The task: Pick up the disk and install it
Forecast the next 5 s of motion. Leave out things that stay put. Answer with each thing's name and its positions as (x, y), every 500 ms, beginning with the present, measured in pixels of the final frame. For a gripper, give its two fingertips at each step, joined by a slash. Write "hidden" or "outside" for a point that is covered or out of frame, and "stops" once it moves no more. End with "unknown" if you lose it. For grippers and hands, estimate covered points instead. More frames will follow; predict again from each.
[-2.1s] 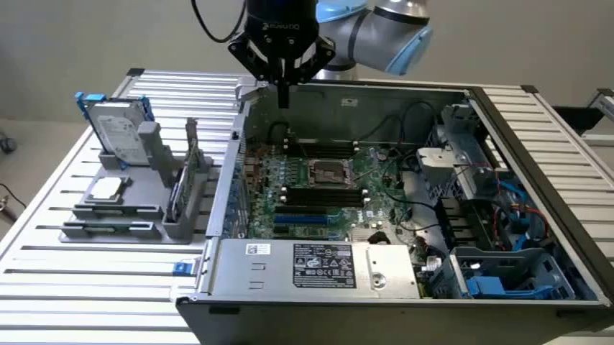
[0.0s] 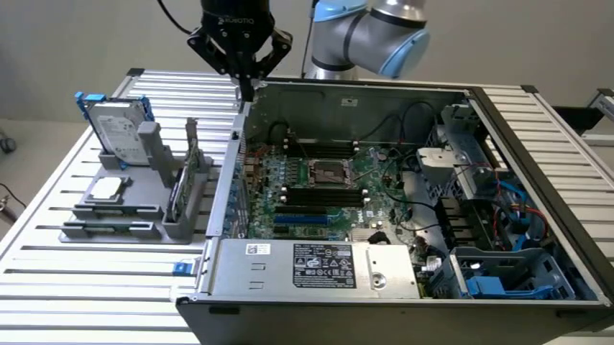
black two-finger gripper: (246, 101)/(251, 101) (231, 99)/(237, 99) (217, 98)/(223, 98) (202, 96)/(208, 96) (188, 95)/(194, 95) (175, 93)/(180, 93) (161, 92)/(166, 92) (147, 90)/(153, 90) (133, 90)/(139, 89) (121, 89)/(127, 88) (110, 87)/(115, 86)

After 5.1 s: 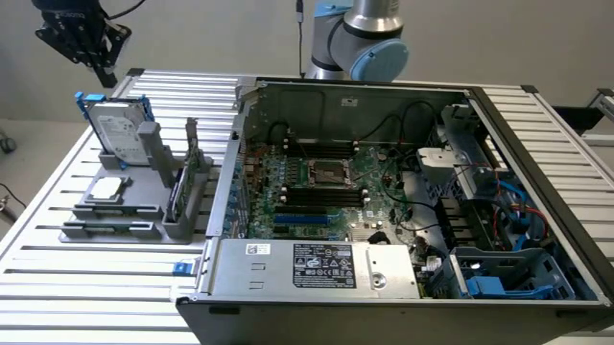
black two-finger gripper: (107, 87)/(113, 86) (101, 86)/(107, 85) (94, 85)/(100, 84) stops

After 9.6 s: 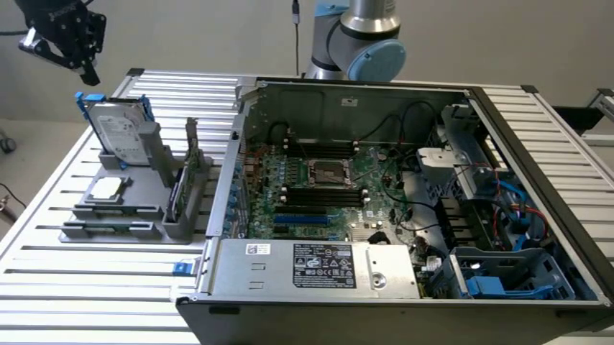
black two-finger gripper: (90, 86)/(95, 84) (90, 87)/(95, 85) (90, 87)/(94, 85) (90, 88)/(94, 85) (90, 88)/(93, 85) (89, 90)/(94, 84) (86, 93)/(96, 81) (85, 98)/(97, 83) (85, 102)/(98, 85) (87, 106)/(99, 90) (89, 111)/(102, 96)

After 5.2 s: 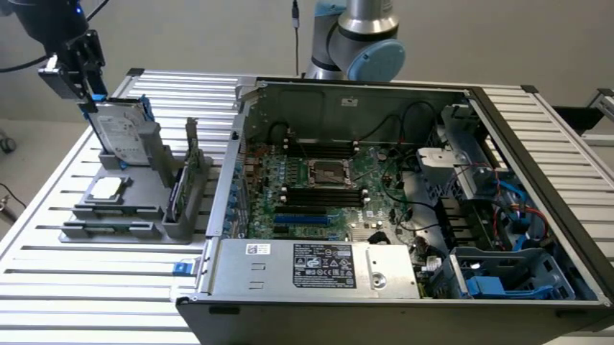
black two-finger gripper: (90, 113)/(103, 98) (93, 117)/(104, 102) (95, 122)/(106, 105) (97, 125)/(107, 110) (98, 127)/(107, 111) stops

